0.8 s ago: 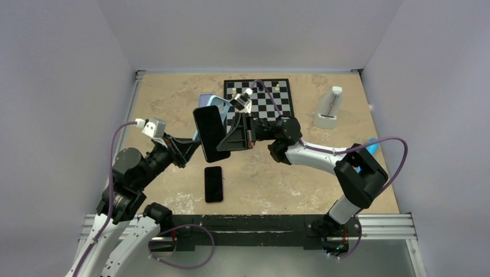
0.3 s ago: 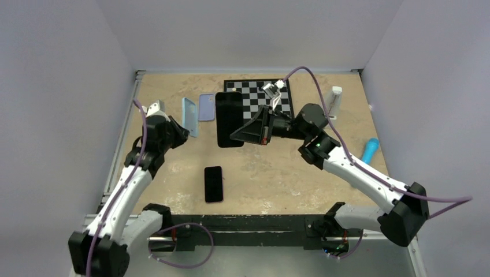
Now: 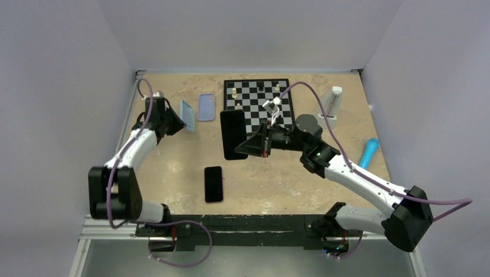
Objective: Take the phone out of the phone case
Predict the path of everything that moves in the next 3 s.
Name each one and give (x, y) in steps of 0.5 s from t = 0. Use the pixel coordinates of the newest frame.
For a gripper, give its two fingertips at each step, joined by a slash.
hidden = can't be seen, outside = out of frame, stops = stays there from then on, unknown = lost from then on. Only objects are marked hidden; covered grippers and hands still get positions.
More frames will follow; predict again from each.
black smartphone: (234, 135) (240, 155) (234, 164) (233, 185) stops
light blue phone case: (188, 116) (191, 102) (191, 103) stops
robot's left gripper: (182, 126)/(184, 125) (185, 110)/(186, 108) (181, 115)/(185, 111) (169, 113)/(182, 100) (170, 98)/(183, 84) (171, 98)/(185, 85) (183, 93)/(202, 89)
robot's right gripper: (236, 149)/(236, 149) (243, 169)/(243, 169) (237, 176)/(237, 176) (234, 196)/(235, 197) (229, 192)/(234, 195) (232, 193)/(245, 195) (256, 161)/(272, 160)

